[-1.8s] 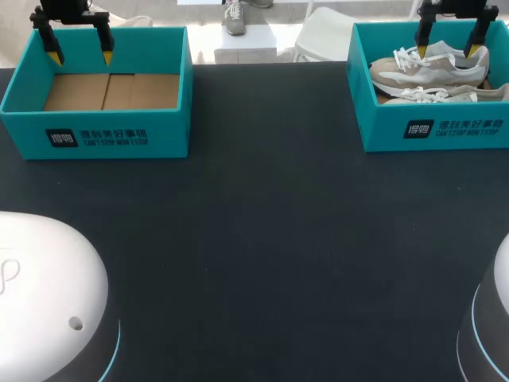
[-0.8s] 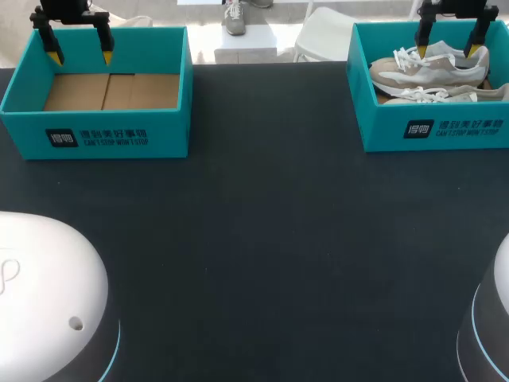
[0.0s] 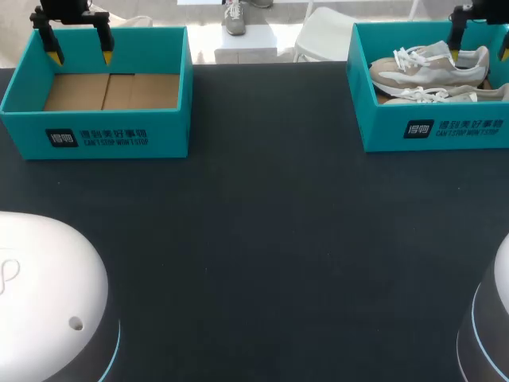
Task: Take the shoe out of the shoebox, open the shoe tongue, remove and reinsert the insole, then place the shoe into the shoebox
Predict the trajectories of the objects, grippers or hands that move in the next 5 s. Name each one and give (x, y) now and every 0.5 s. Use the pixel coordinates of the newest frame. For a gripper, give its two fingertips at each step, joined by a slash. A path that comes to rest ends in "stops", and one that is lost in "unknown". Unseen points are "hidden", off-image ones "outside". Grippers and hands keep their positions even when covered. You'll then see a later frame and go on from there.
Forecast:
white sneaker: (448, 104) (448, 104) (448, 104) (448, 104) (449, 100) (453, 80) (457, 60) (457, 37) (406, 55) (355, 73) (338, 93)
robot's right gripper: (454, 65)/(496, 63) (489, 89)/outside (491, 98)/outside (491, 106)/outside (504, 110)/outside outside outside outside (493, 42)/(498, 41) (430, 72)/(435, 72) (416, 90)/(421, 89)

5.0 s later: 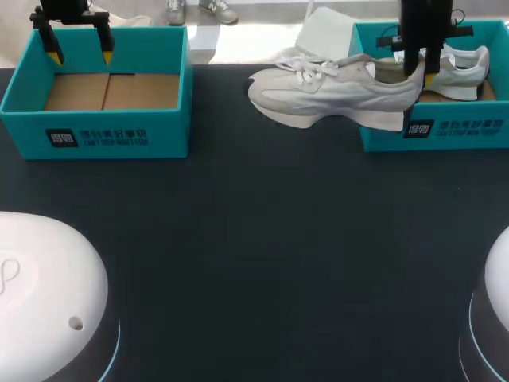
white sneaker: (338, 93) (326, 111) (288, 156) (257, 200) (255, 229) (255, 236) stops
black and blue insole: hidden hidden hidden (263, 199) (260, 227) (261, 233) stops
robot's right gripper: (416, 90)/(421, 89) (405, 108)/(410, 107) (357, 147)/(362, 146) (337, 196)/(342, 195) (331, 222)/(335, 221) (328, 231)/(332, 231) (308, 227)/(338, 224) (294, 206)/(338, 190) (300, 208)/(336, 179) (310, 212)/(334, 175) (326, 220)/(336, 179)

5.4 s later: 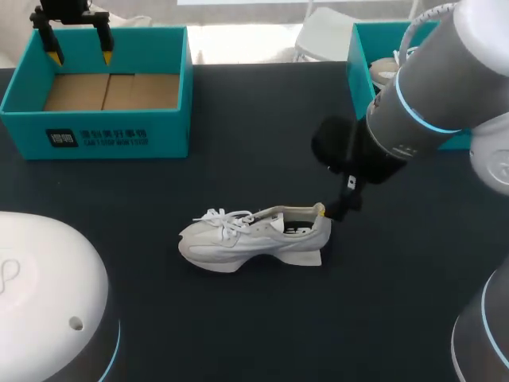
robot's right gripper: (325, 219)/(334, 178) (341, 233)/(342, 191) (343, 241)/(345, 198) (356, 246)/(354, 208) (346, 249)/(344, 211) (324, 249)/(323, 212) (312, 257)/(312, 220) (303, 260)/(303, 224) (301, 261)/(301, 229) (305, 260)/(304, 229) (305, 260)/(305, 229)

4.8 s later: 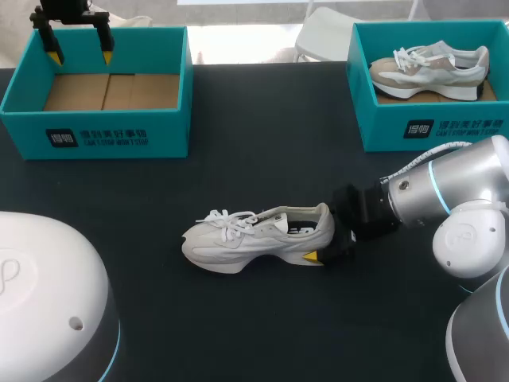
robot's left gripper: (65, 66)/(107, 66) (79, 86)/(123, 83) (103, 134)/(150, 131) (135, 169)/(184, 167) (149, 179)/(198, 177) (204, 228)/(252, 224) (238, 221)/(283, 219) (254, 224)/(297, 223) (245, 226)/(286, 228) (240, 222)/(270, 224) (255, 226)/(257, 226)

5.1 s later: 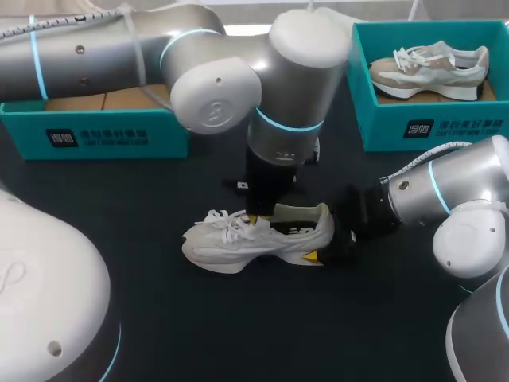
robot's left gripper: (254, 223)/(256, 224) (217, 215)/(219, 215) (186, 235)/(193, 235) (175, 229)/(215, 230) (201, 192)/(246, 208) (238, 172)/(265, 199) (262, 190)/(263, 194) (275, 206)/(275, 206) (285, 220)/(284, 221) (291, 231)/(291, 232) (285, 239)/(284, 249)

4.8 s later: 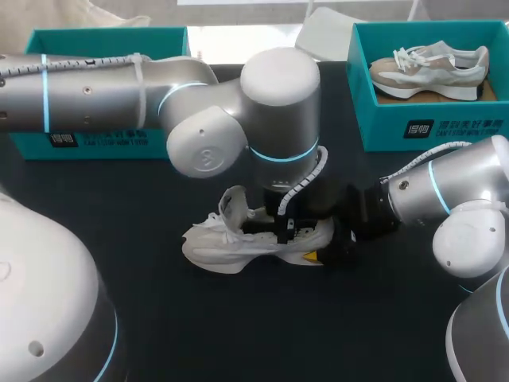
black and blue insole: (264, 237) (264, 237) (264, 237) (265, 232) (265, 224) (270, 220) (283, 218) stops
robot's left gripper: (287, 241)/(287, 242) (281, 237)/(280, 251) (278, 246)/(278, 248) (274, 234)/(274, 235) (268, 223)/(268, 223) (275, 217)/(275, 218) (296, 218)/(296, 221) (294, 209)/(294, 232) (297, 209)/(299, 230) (302, 209)/(304, 223) (304, 216)/(304, 219)

